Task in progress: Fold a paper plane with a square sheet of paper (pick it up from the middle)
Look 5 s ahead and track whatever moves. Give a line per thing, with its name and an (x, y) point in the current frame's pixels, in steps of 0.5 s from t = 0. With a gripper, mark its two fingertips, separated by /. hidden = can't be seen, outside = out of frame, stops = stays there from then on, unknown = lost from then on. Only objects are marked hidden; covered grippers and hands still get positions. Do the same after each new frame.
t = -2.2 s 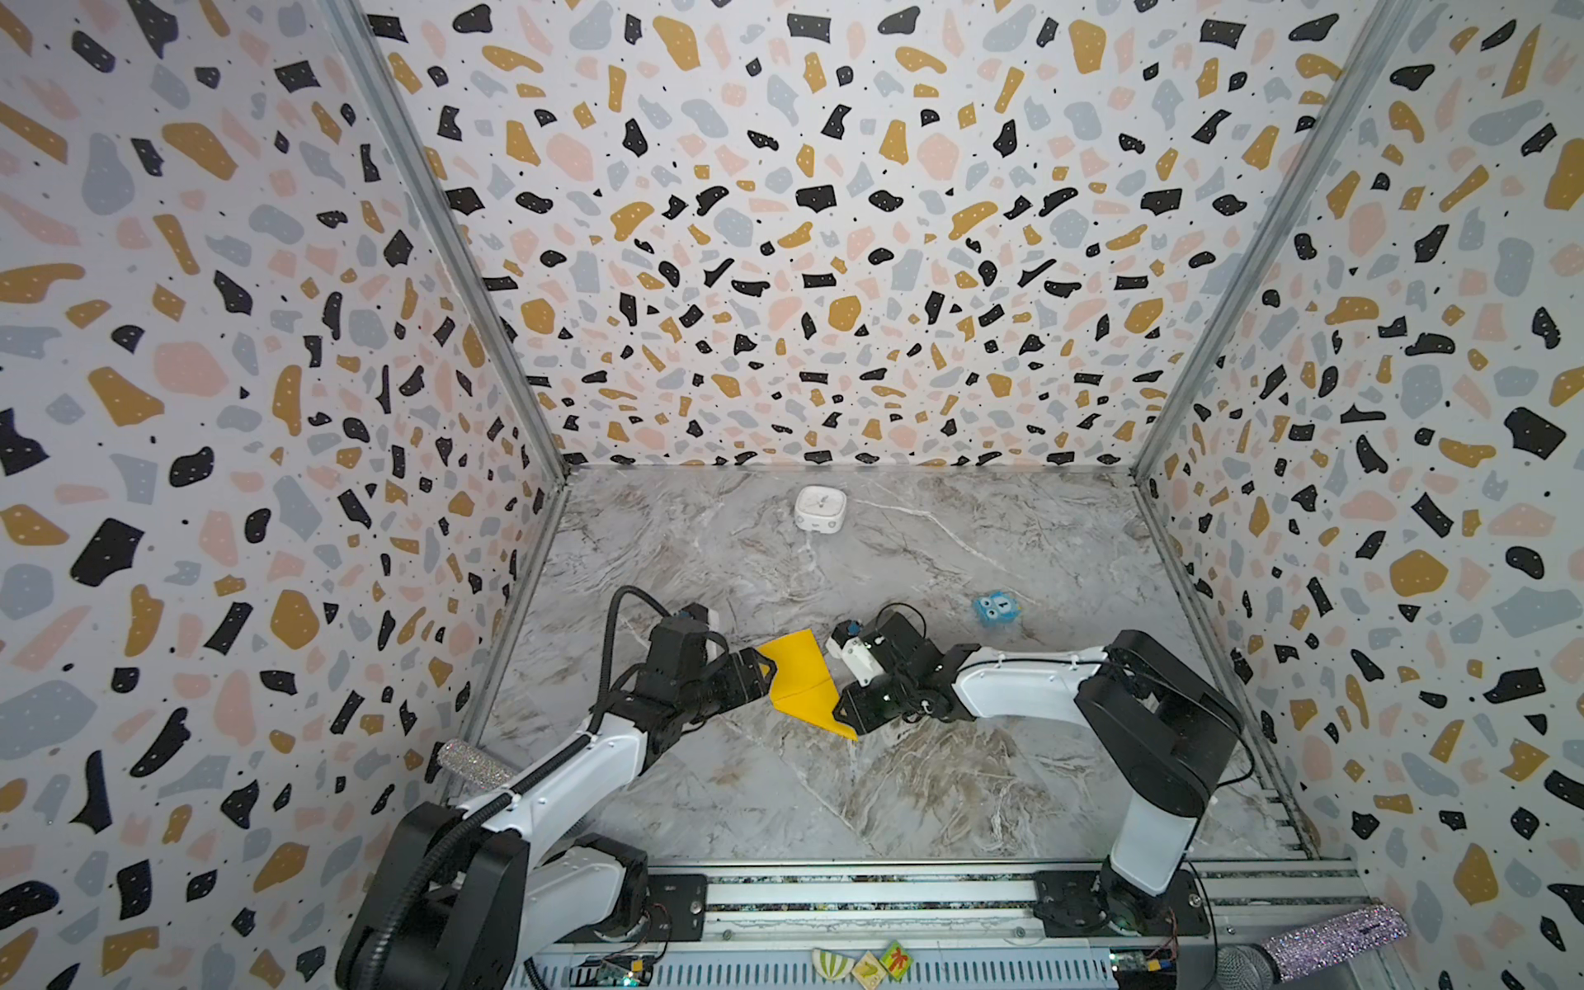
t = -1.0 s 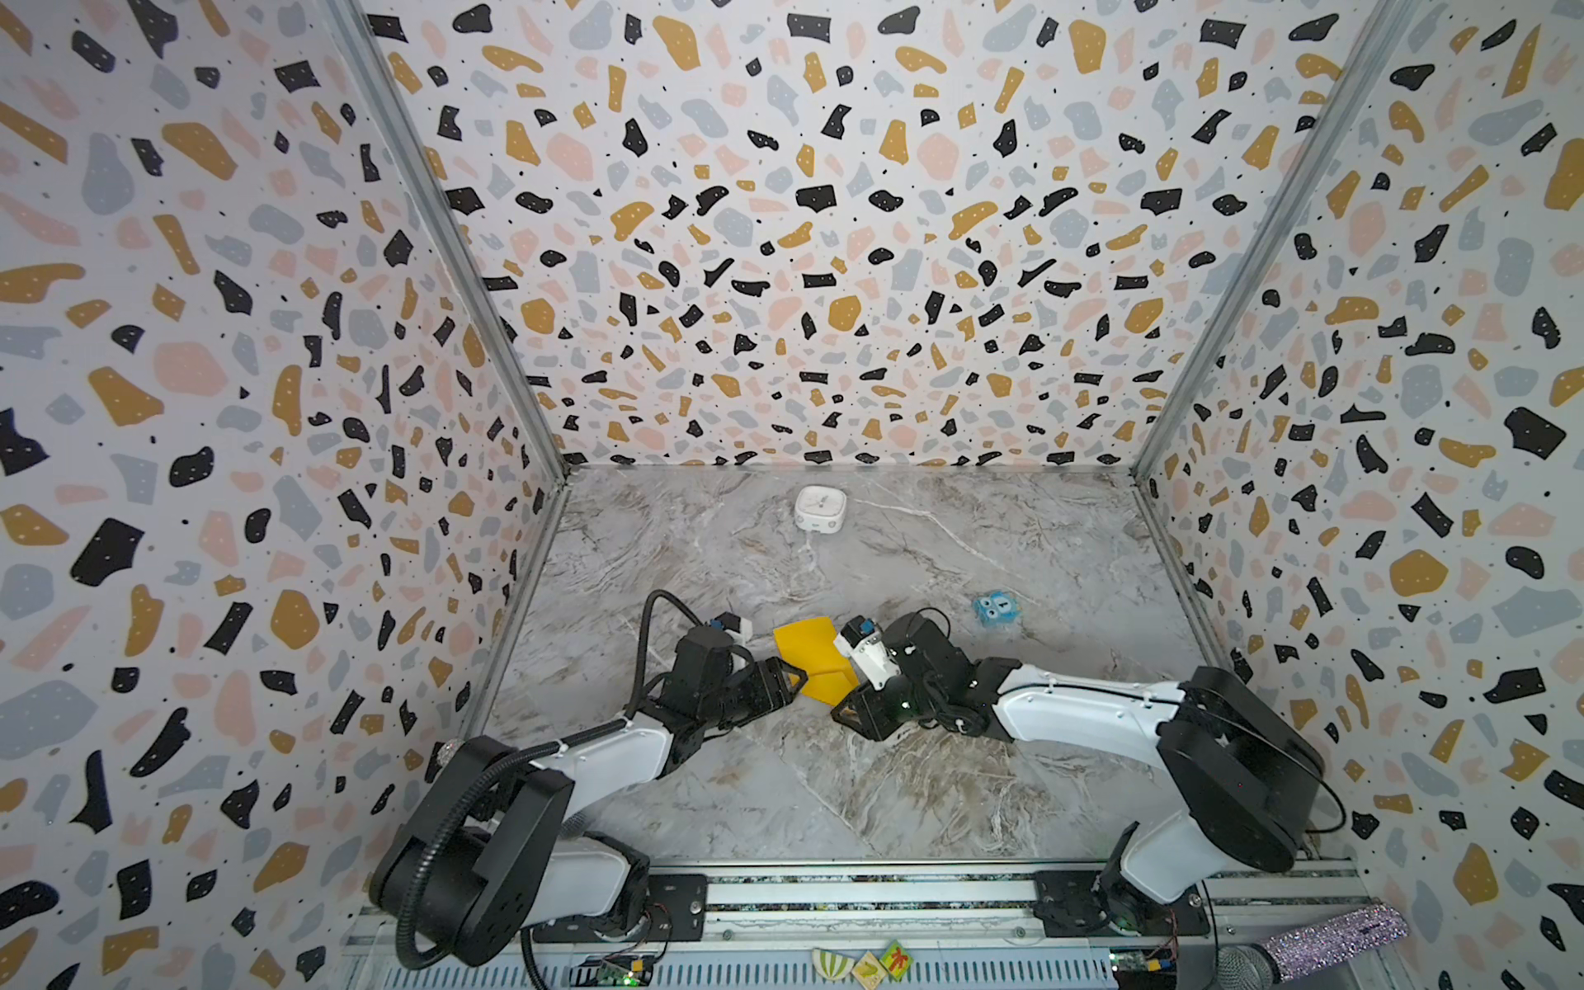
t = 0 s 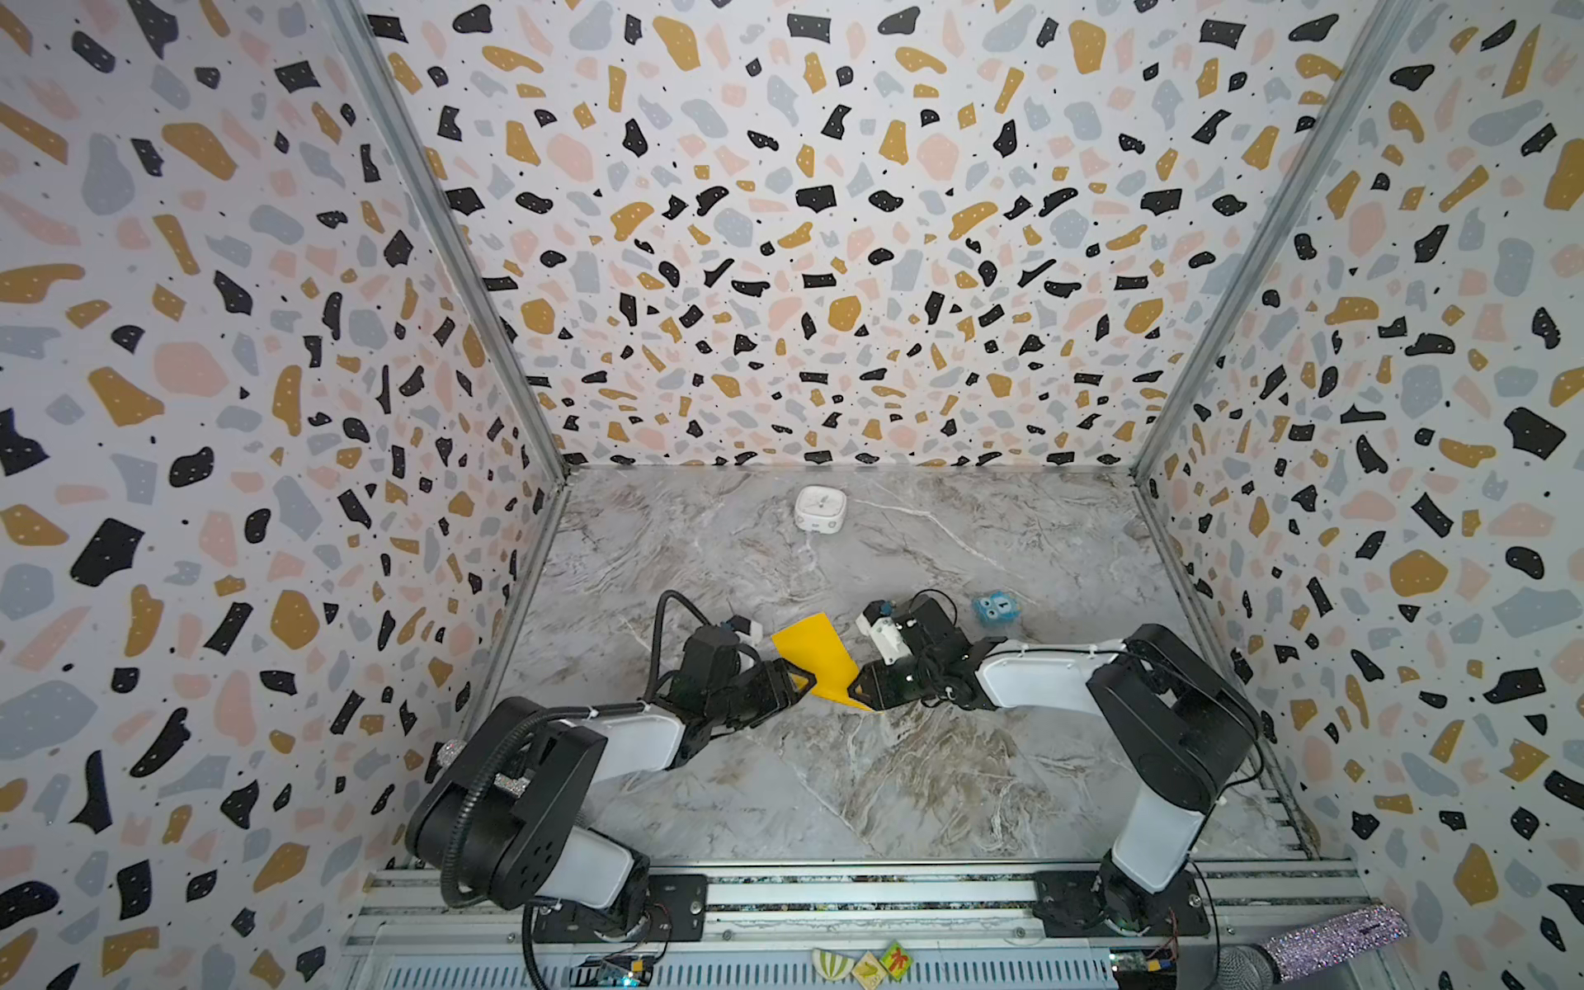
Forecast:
yellow paper sheet: (817, 658) (817, 658) (819, 656) (822, 653) (824, 651) (826, 647) (820, 642) (801, 641) (789, 641) stops
robot's left gripper: (789, 690)/(811, 678) (794, 687)/(810, 677) (800, 681)/(811, 673) (806, 674)/(815, 666) (805, 664)/(813, 658) (807, 660)/(813, 656) (808, 651)/(808, 651) (790, 635)/(790, 635) stops
robot's right gripper: (847, 691)/(859, 689) (847, 690)/(856, 689) (847, 690)/(856, 689) (847, 690)/(855, 688) (847, 689)/(855, 687) (847, 687)/(855, 685) (848, 683)/(863, 678) (825, 682)/(842, 663) (813, 693)/(825, 677) stops

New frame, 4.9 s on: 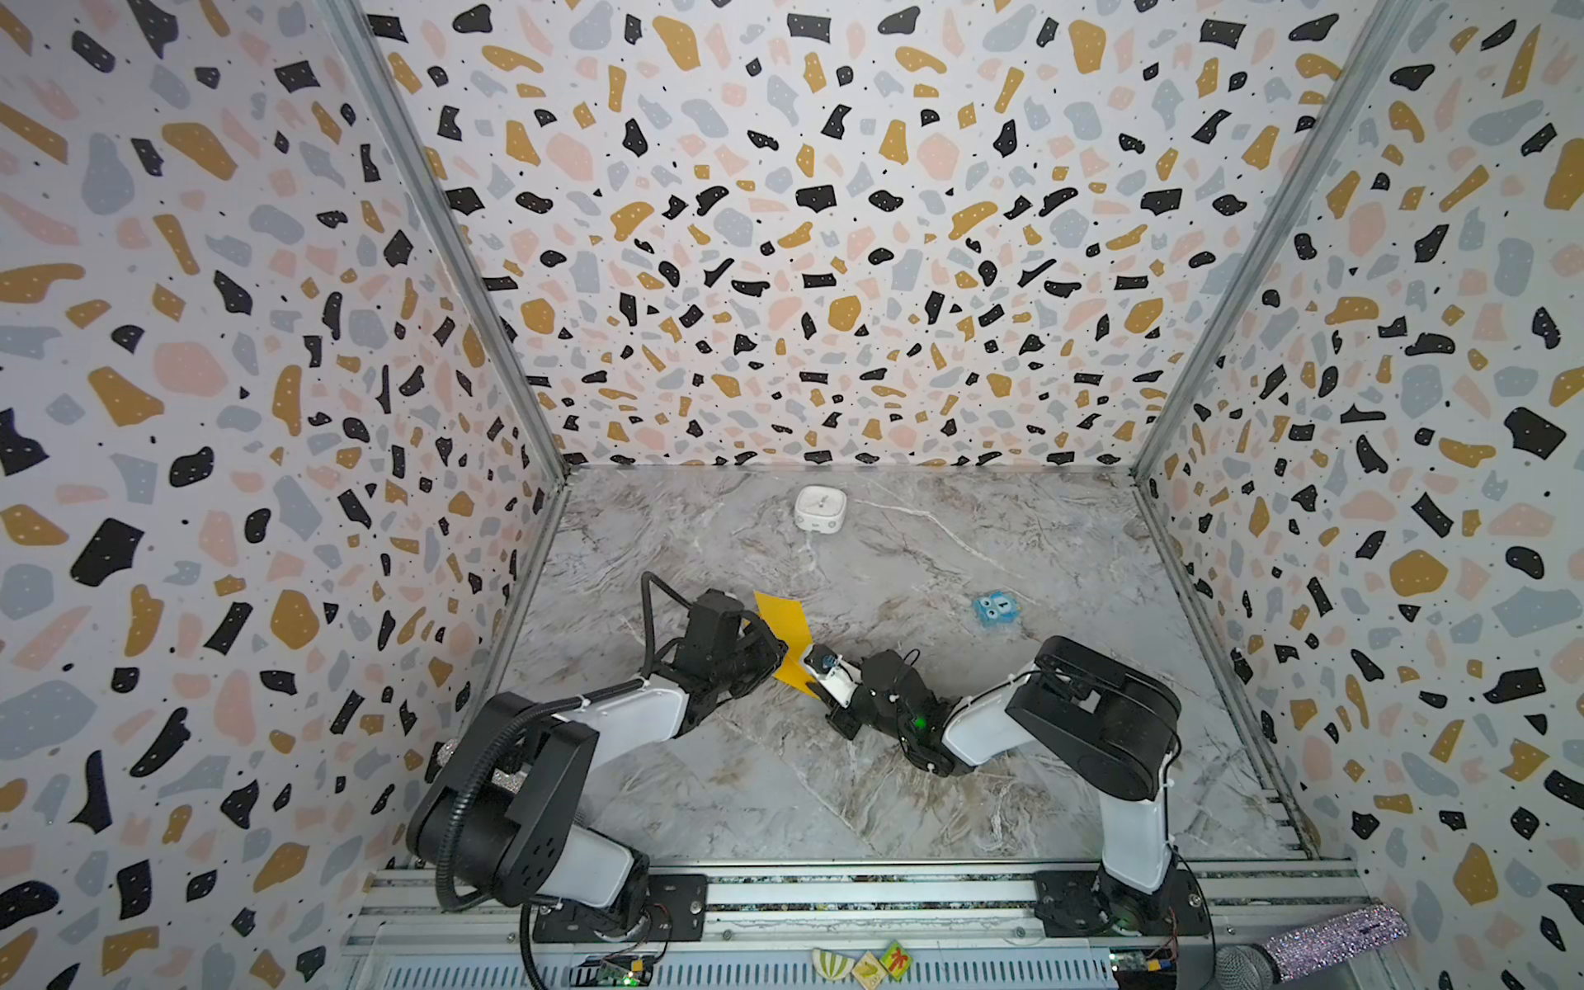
yellow paper sheet: (785, 643) (780, 656) (777, 665) (775, 664) (809, 672) (833, 677) stops
robot's left gripper: (784, 644)/(785, 643) (782, 647)/(784, 644) (747, 630)/(767, 613) (750, 677)/(766, 665) (797, 684)/(811, 677) (835, 683)/(846, 679) (835, 689)/(849, 683) (830, 692)/(850, 684) (828, 690)/(851, 683) (829, 690)/(851, 682) (836, 680)/(856, 674)
robot's right gripper: (806, 686)/(813, 676) (805, 681)/(808, 677) (806, 682)/(806, 682) (809, 687)/(809, 686) (851, 694)/(851, 693) (868, 695)/(868, 695) stops

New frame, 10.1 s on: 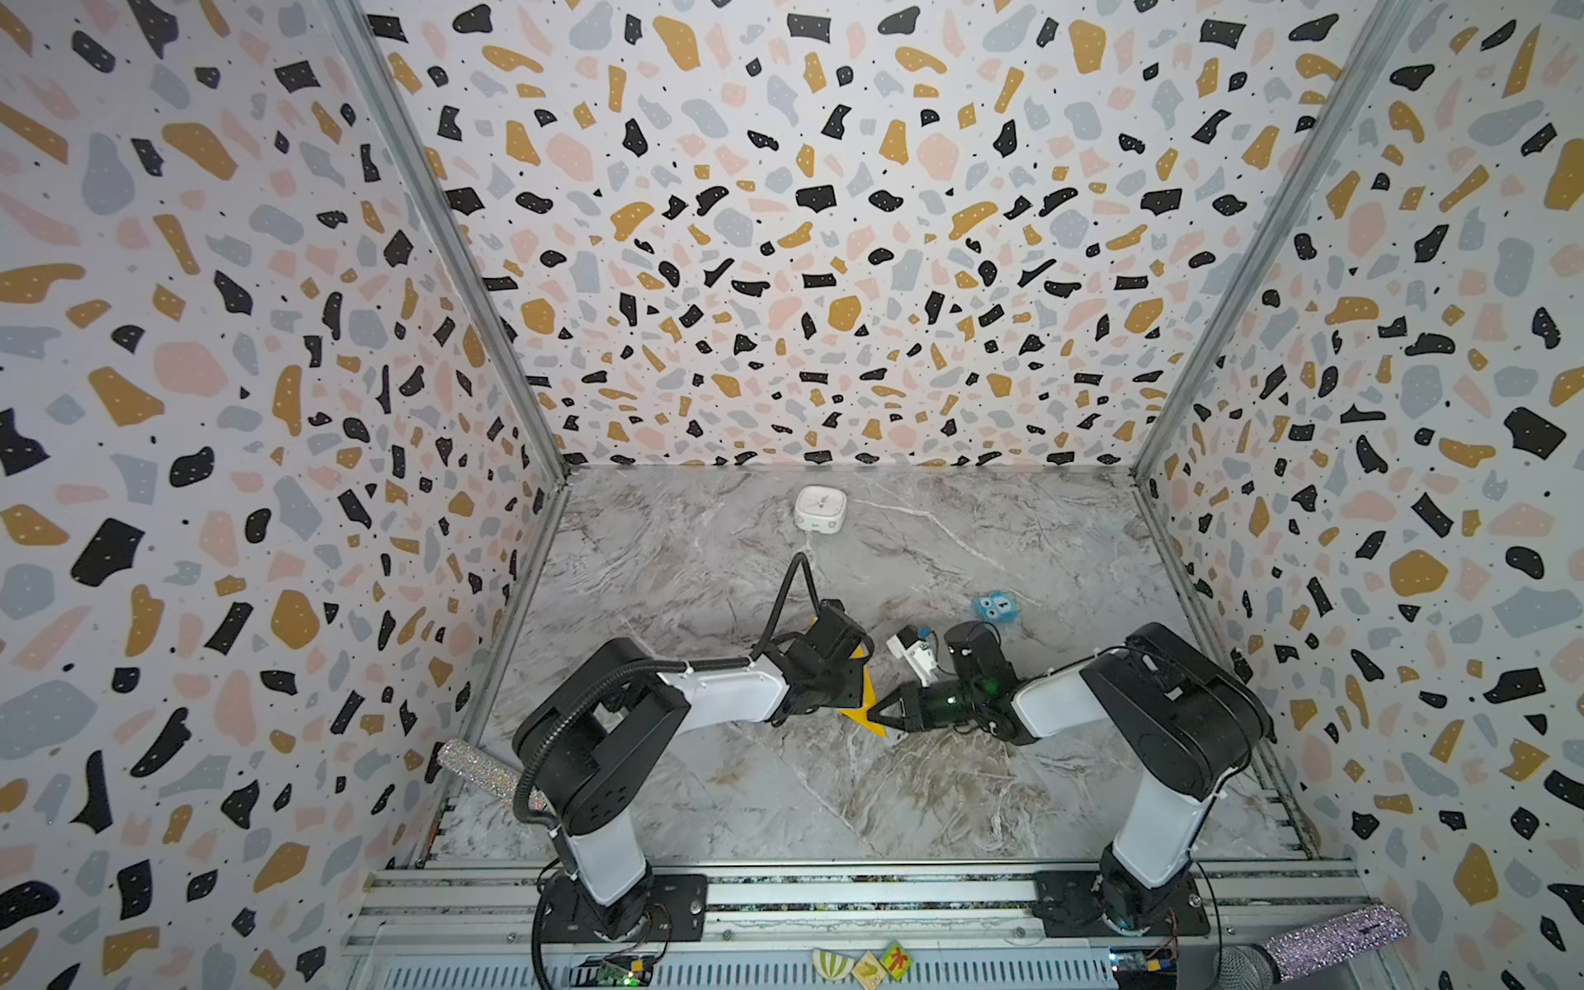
robot's left gripper: (828, 685)/(855, 686) (831, 681)/(858, 683) (839, 650)/(862, 651) (843, 665)/(853, 665) stops

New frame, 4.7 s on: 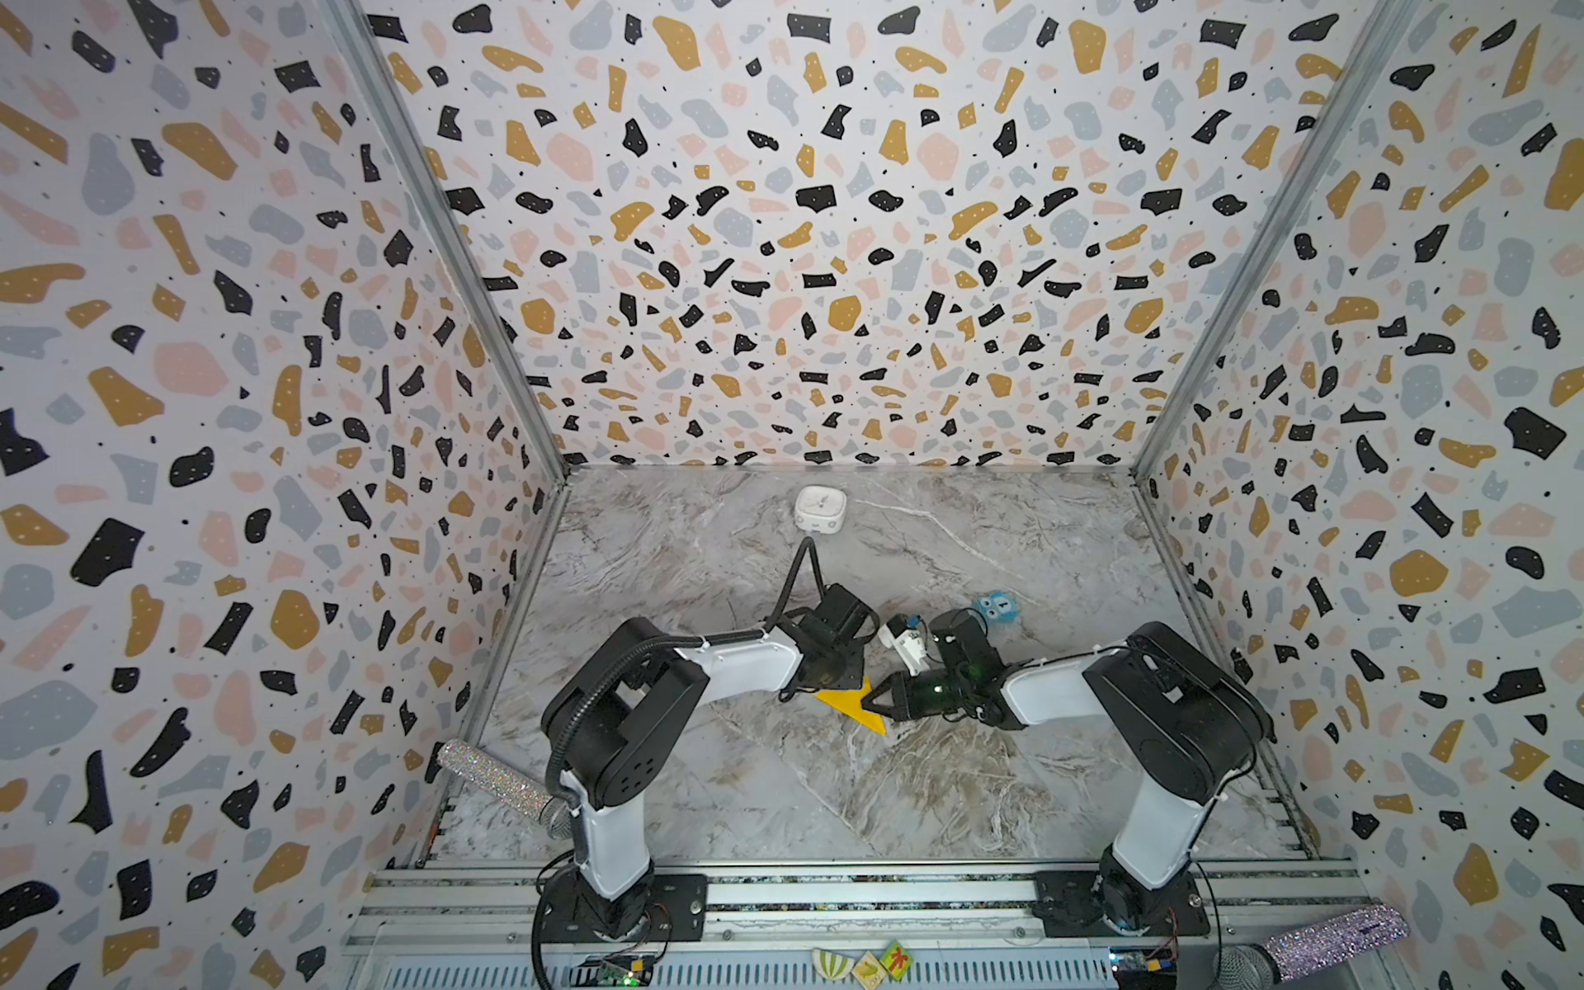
robot's left gripper: (838, 667)/(845, 667) (838, 667)/(845, 667) (838, 667)/(845, 667) (841, 669)/(847, 669) (859, 657)/(865, 657) (861, 682)/(862, 682) (863, 688)/(863, 688) (859, 688)/(859, 688) (851, 676)/(855, 677) (850, 661)/(856, 661) (853, 655)/(857, 655)
robot's right gripper: (862, 703)/(863, 703) (872, 718)/(872, 718) (891, 741)/(892, 741) (869, 706)/(870, 706) stops

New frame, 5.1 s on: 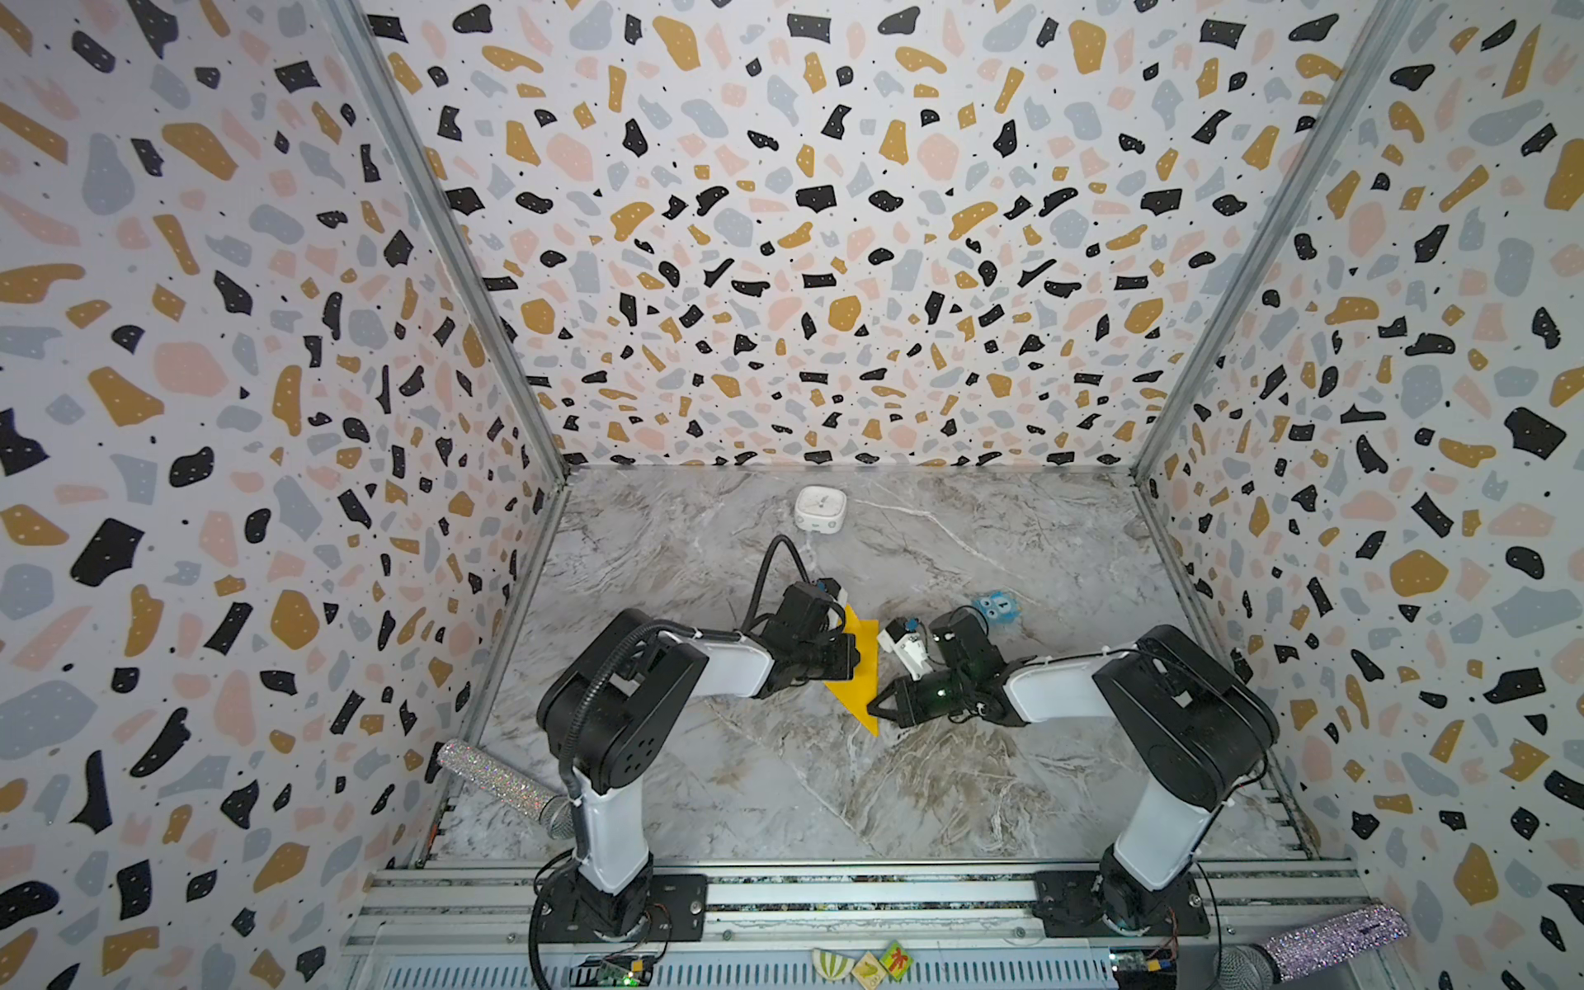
robot's left gripper: (851, 654)/(855, 654) (846, 660)/(850, 659) (845, 662)/(850, 660) (843, 662)/(850, 659) (820, 643)/(829, 642) (796, 635)/(804, 634) (811, 613)/(819, 613) (852, 678)/(855, 678) (856, 680)/(859, 680) (859, 668)/(861, 668) (840, 657)/(843, 657)

